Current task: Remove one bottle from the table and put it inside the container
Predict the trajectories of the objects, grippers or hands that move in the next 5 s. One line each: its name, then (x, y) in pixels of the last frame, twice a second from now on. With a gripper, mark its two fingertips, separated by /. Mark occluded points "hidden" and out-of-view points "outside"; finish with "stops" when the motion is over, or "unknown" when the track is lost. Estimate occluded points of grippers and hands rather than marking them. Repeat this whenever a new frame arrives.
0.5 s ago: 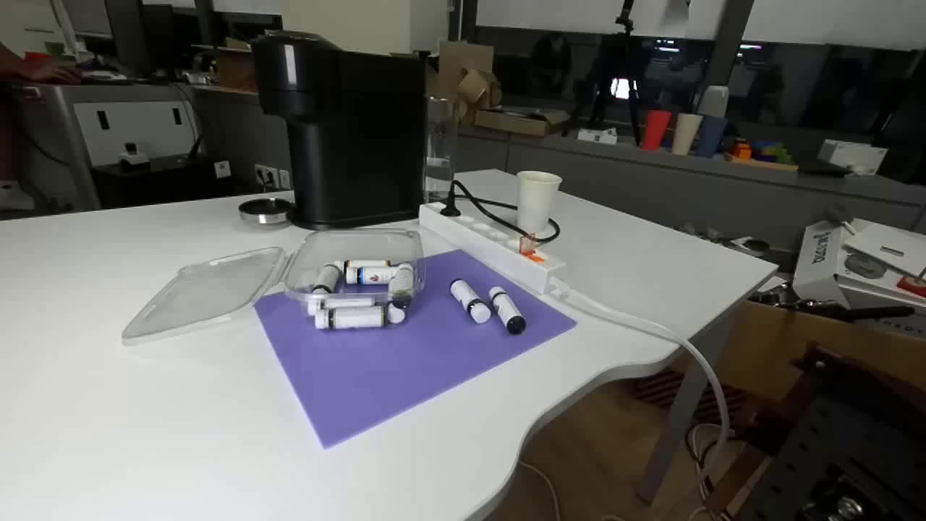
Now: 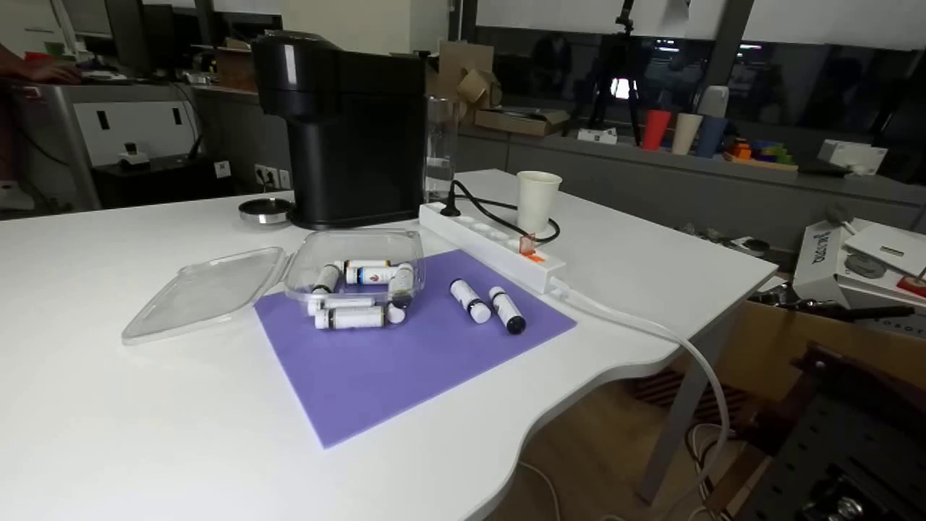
white bottle with black cap: (506, 310) (506, 310) (506, 310) (506, 310) (506, 310) (506, 310) (506, 310) (506, 310) (506, 310) (509, 306) (486, 253)
gripper: outside outside (577, 46)/(525, 39) (565, 145)/(515, 152) (569, 161)/(520, 170) (585, 244)/(538, 263) (586, 292)/(537, 316) (564, 313)/(512, 336) (533, 306)/(497, 320) (522, 312)/(507, 318) (495, 256)/(479, 260)

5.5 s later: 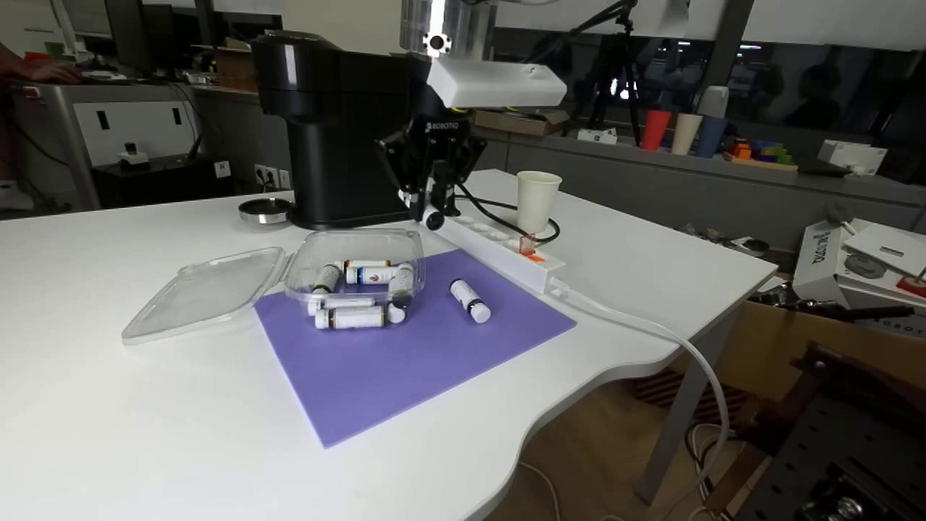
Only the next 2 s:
white bottle with black cap: (422, 208) (389, 233) (383, 262) (363, 284) (363, 284)
gripper: (436, 213)/(419, 216) (399, 236)/(381, 240) (396, 264)/(379, 269) (393, 267)/(361, 277) (391, 230)/(331, 246)

